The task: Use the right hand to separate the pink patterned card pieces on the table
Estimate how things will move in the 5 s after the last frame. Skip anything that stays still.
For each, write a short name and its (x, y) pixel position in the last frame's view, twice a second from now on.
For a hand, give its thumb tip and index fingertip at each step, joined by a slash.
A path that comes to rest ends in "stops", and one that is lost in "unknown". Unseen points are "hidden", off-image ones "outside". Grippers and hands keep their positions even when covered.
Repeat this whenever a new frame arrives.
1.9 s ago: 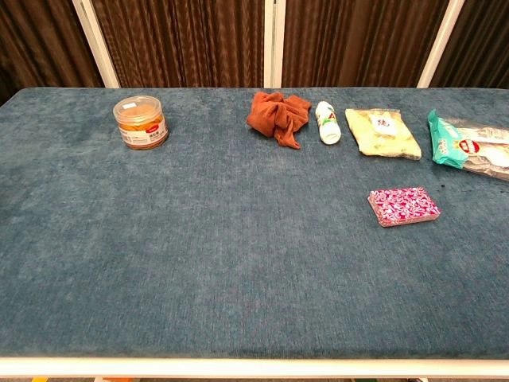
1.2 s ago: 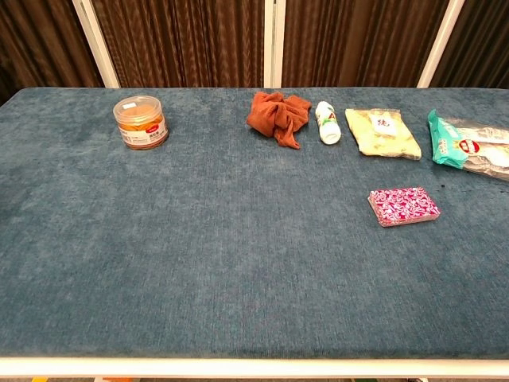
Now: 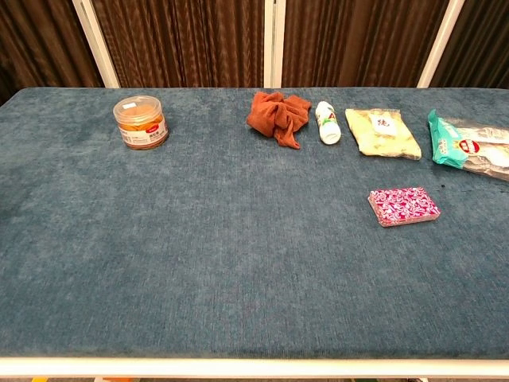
pink patterned card stack: (404, 205) (404, 205) (404, 205) (404, 205) (404, 205) (404, 205) (404, 205) (404, 205) (405, 202) (403, 189) (351, 173)
right robot hand: outside (471, 191)/(448, 163) (452, 207)/(418, 163) (433, 217)/(397, 170) (425, 218)/(393, 176) (419, 221)/(388, 180) (413, 222)/(385, 184) (412, 222)/(387, 188) (414, 219)/(391, 186) (412, 206)/(389, 172) (360, 191)/(339, 157)

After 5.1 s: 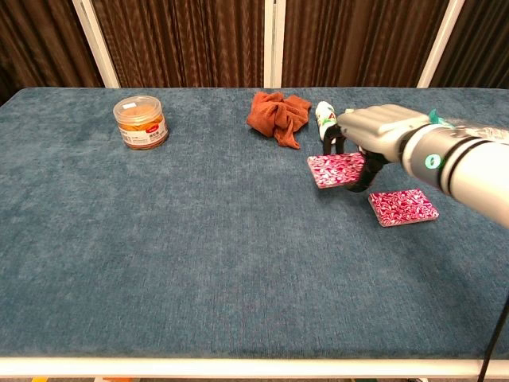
pink patterned card stack: (338, 169) (319, 181) stops
pink patterned card stack: (403, 207) (403, 207) (403, 207) (403, 207) (403, 207) (403, 207) (402, 207) (401, 206) (396, 200) (383, 206) (369, 237)
right robot hand: (348, 188)/(327, 154) (331, 197)/(307, 164) (356, 189)/(326, 143) (396, 218)/(364, 175) (408, 226)/(377, 185) (406, 229)/(380, 191) (404, 225)/(382, 192) (401, 224)/(381, 192) (397, 218)/(376, 185) (387, 226)/(361, 191) (378, 258)/(341, 213)

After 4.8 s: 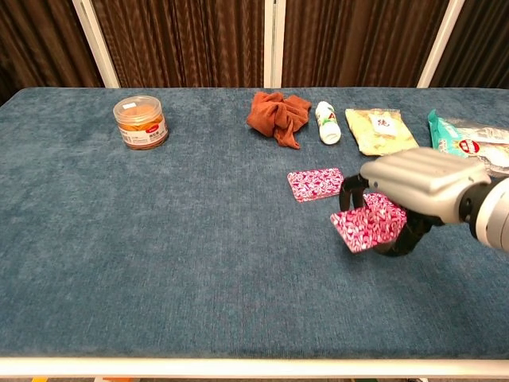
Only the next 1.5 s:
pink patterned card stack: (370, 226) (367, 253) stops
right robot hand: (376, 248)/(344, 209) (381, 271)/(335, 218) (394, 242)/(341, 166) outside

